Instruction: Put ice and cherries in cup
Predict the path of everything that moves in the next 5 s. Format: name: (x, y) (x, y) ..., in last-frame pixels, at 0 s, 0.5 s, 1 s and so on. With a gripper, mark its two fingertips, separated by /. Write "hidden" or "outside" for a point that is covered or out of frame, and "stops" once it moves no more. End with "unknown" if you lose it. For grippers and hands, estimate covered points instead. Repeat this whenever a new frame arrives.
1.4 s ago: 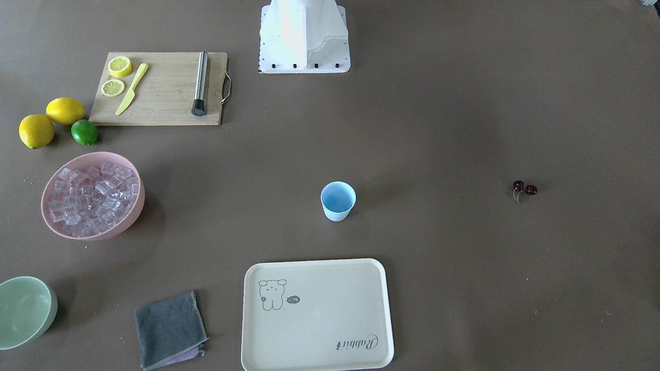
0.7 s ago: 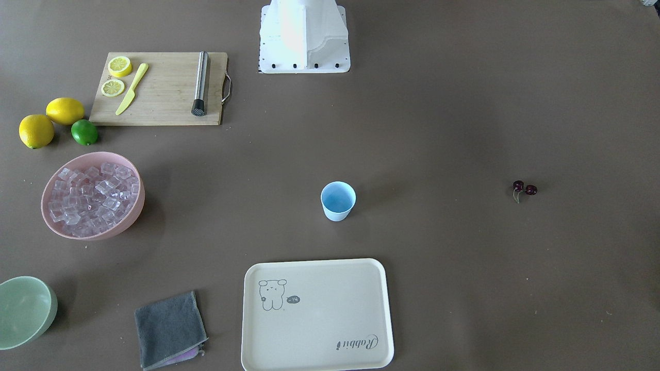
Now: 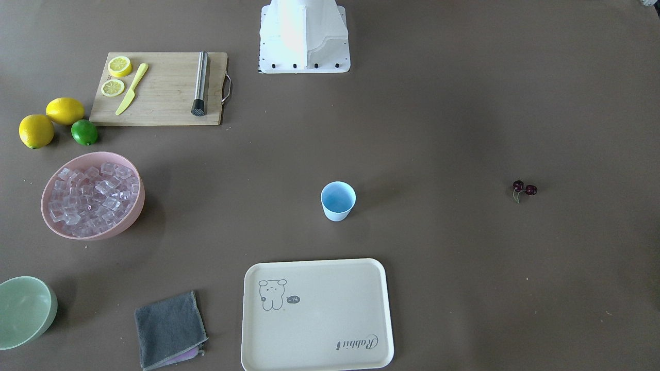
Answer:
clear ice cube: (89, 192) (89, 192) (89, 192) (89, 192) (89, 192) (90, 192) (92, 193) (91, 194) (89, 197) (91, 202) (93, 208)
robot's right gripper: outside outside outside (63, 185)/(26, 200) (115, 176)/(79, 193) (125, 181)/(93, 195) (129, 182)/(99, 196) (122, 188)/(104, 197) (106, 196)/(87, 204) (90, 199)/(69, 208) (92, 205)/(68, 216)

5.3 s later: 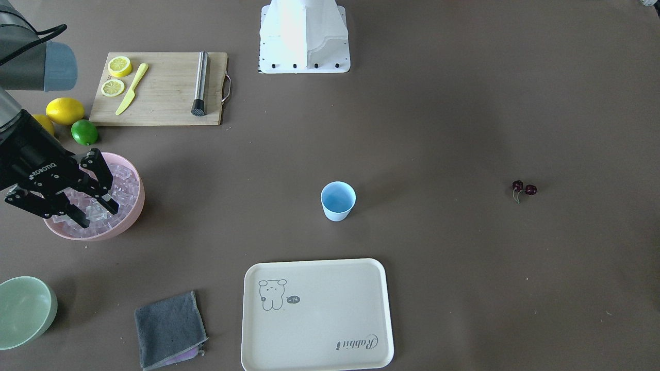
clear ice cube: (95, 211) (174, 204) (252, 196) (321, 190) (327, 191) (333, 191) (335, 194) (336, 199) stops
robot's right gripper: (116, 213)/(91, 225) (200, 218)/(175, 229) (282, 200)/(260, 211) (337, 194)/(316, 203) (346, 194)/(326, 202) (346, 195)/(326, 203) (350, 196)/(331, 205) (356, 194)/(326, 208) (340, 196)/(303, 216) (229, 200)/(187, 222) (146, 189)/(98, 210)

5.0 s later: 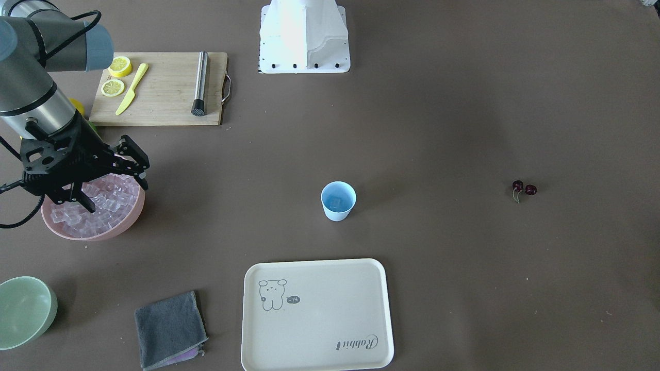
clear ice cube: (94, 203) (94, 203) (94, 203) (95, 204) (98, 205) (98, 205) (94, 205) (88, 201) (78, 192) (124, 189) (194, 189)
robot's right gripper: (144, 189)/(95, 209) (111, 189)/(66, 208) (104, 187)/(67, 204) (113, 186)/(81, 201) (121, 191)/(91, 207) (119, 196)/(91, 210) (108, 201)/(94, 208) (95, 204)/(84, 209) (85, 195)/(73, 201) (112, 197)/(99, 202) (200, 194)/(187, 199)

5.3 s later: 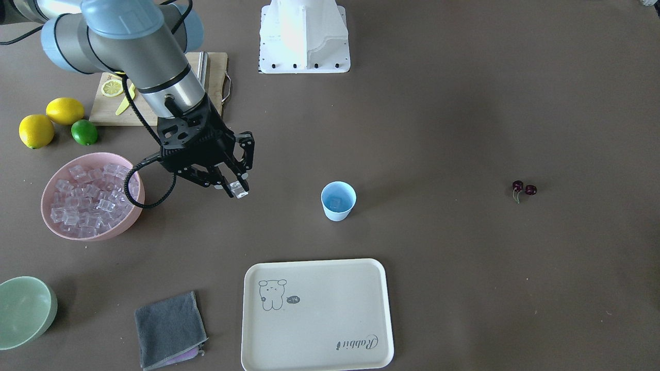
clear ice cube: (238, 189) (287, 189) (337, 190) (339, 195) (340, 201) stops
robot's left gripper: outside outside outside outside outside outside/(635, 163) (622, 191)/(579, 178) (604, 192)/(564, 182) (586, 192)/(556, 183) (562, 197)/(540, 188) (548, 194)/(526, 185)
robot's right gripper: (248, 190)/(236, 195) (314, 191)/(303, 196) (345, 193)/(335, 197) (349, 195)/(335, 202) (343, 191)/(304, 211) (236, 212)/(192, 237) (88, 220)/(40, 249) outside outside outside outside

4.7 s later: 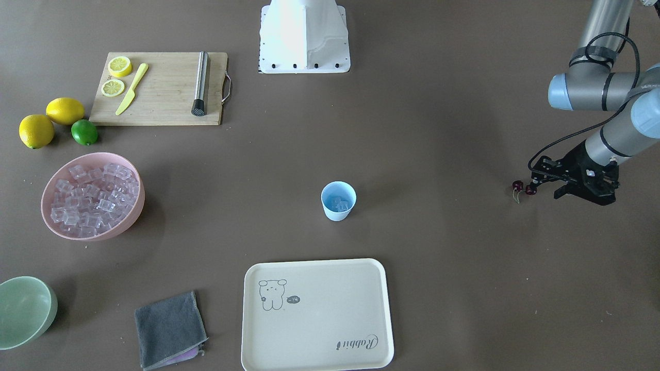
pair of dark red cherries: (524, 189) (524, 189) (524, 189) (524, 189) (524, 189) (519, 189) (509, 190) (483, 195) (456, 201) (427, 203) (393, 202)
robot's left gripper: (555, 196)/(533, 187) (546, 194)/(524, 185) (545, 193)/(524, 184) (544, 192)/(525, 184) (540, 192)/(524, 185) (532, 190)/(520, 185) (523, 190)/(516, 186) (517, 198)/(509, 194) (490, 212)/(482, 208) (430, 199)/(423, 194) (373, 193)/(366, 188)

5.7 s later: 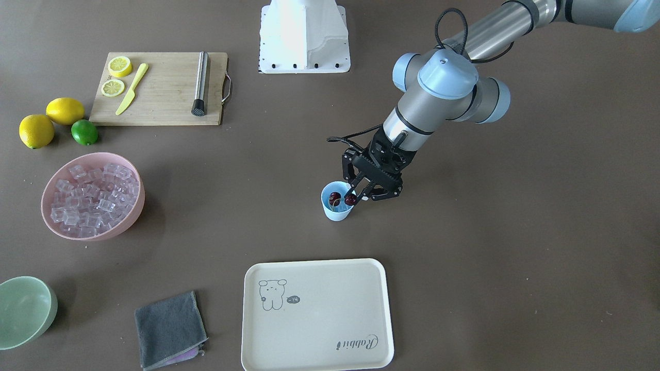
robot's left gripper: (352, 200)/(346, 195) (352, 196)/(346, 192) (355, 194)/(344, 185) (383, 206)/(352, 181) (477, 235)/(437, 216) (594, 237)/(550, 231) outside/(641, 222) outside outside outside outside

